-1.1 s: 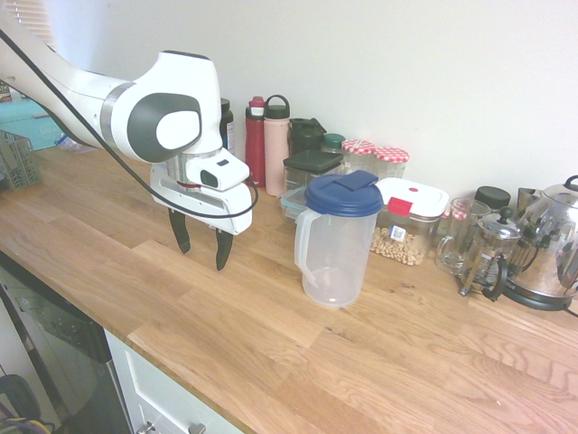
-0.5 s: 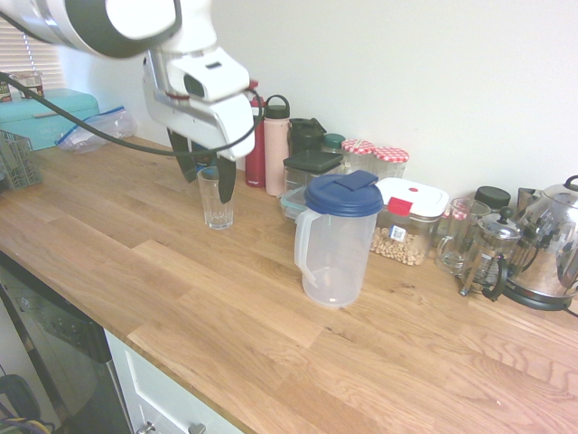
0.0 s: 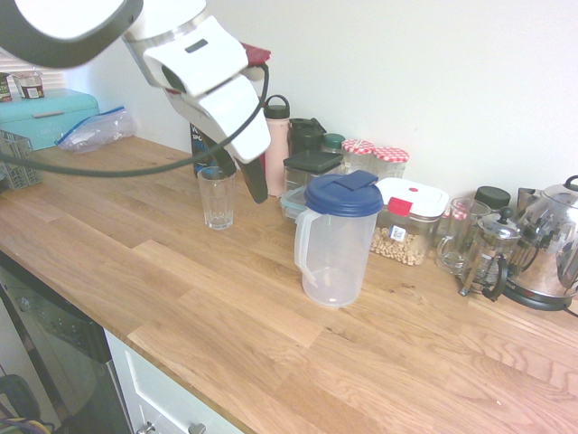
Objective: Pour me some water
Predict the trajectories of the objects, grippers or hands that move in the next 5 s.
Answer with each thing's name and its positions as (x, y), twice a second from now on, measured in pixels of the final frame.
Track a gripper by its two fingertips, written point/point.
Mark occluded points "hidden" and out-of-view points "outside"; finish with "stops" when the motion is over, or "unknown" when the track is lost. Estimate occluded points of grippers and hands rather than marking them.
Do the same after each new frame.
clear pitcher with blue lid: (338, 239) (338, 239) (338, 239) (338, 239) (336, 238) (330, 226) (308, 175) (239, 149) (218, 164) (229, 174) (241, 177)
gripper: (262, 186)/(234, 164) (291, 219)/(259, 197) (319, 224)/(286, 204) (326, 224)/(293, 204) (317, 220)/(299, 209) (309, 215)/(304, 212) (290, 155)/(284, 153) (220, 117)/(213, 117) (193, 108)/(185, 109) (228, 134)/(222, 136) (235, 126)/(229, 129)

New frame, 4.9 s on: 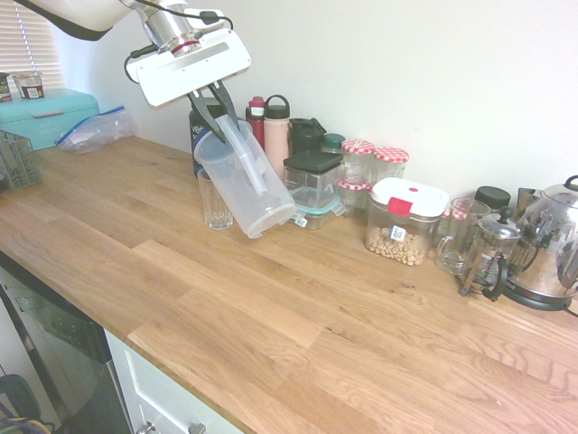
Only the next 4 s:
clear pitcher with blue lid: (242, 177) (232, 177) (237, 174) (247, 170) (261, 171) (298, 198) (330, 208) (330, 216) (322, 229)
gripper: (235, 128)/(229, 131) (235, 123)/(230, 126) (233, 123)/(228, 127) (236, 105)/(230, 109) (269, 136)/(262, 138) (292, 180)/(285, 180) (318, 194)/(312, 193) (313, 204)/(307, 203) (305, 219)/(300, 218)

